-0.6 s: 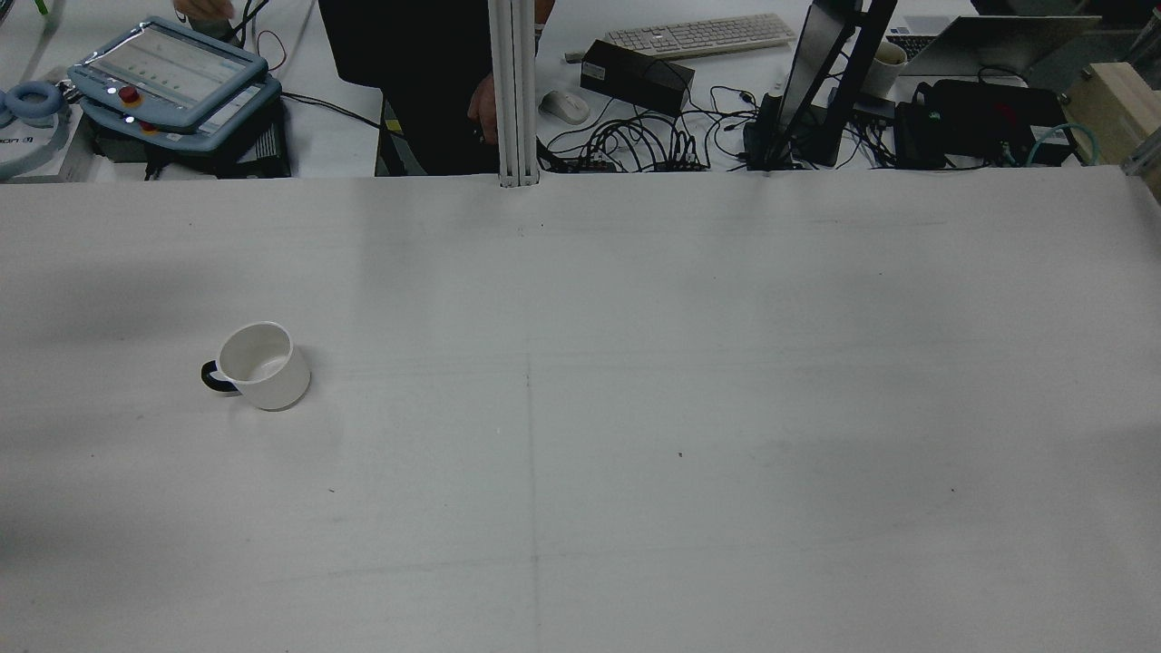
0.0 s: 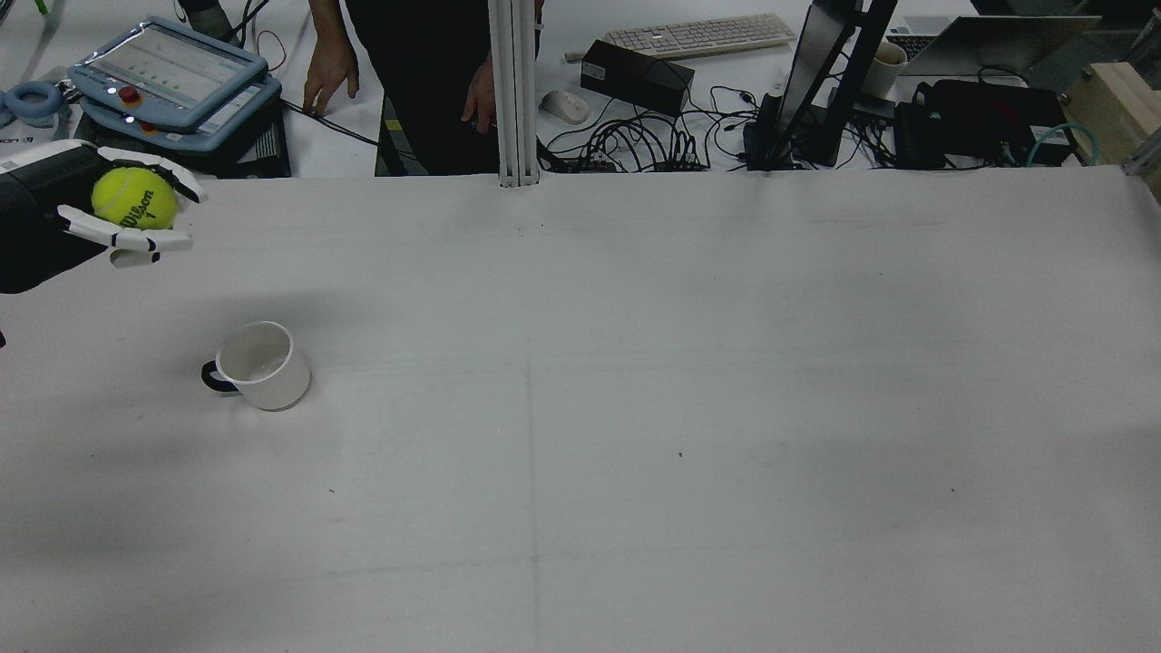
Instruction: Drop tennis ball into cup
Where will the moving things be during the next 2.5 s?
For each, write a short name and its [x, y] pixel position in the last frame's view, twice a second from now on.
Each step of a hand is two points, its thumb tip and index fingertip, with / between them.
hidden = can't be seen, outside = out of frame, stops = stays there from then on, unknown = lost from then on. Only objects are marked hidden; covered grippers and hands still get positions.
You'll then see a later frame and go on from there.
yellow tennis ball: [134, 201] [179, 243] [192, 258] [216, 296] [242, 339] [261, 368]
black and white robot hand: [191, 239]/[200, 200] [229, 281]/[243, 240] [241, 295]/[260, 253] [229, 278]/[249, 212] [215, 257]/[235, 164] [205, 243]/[225, 131]

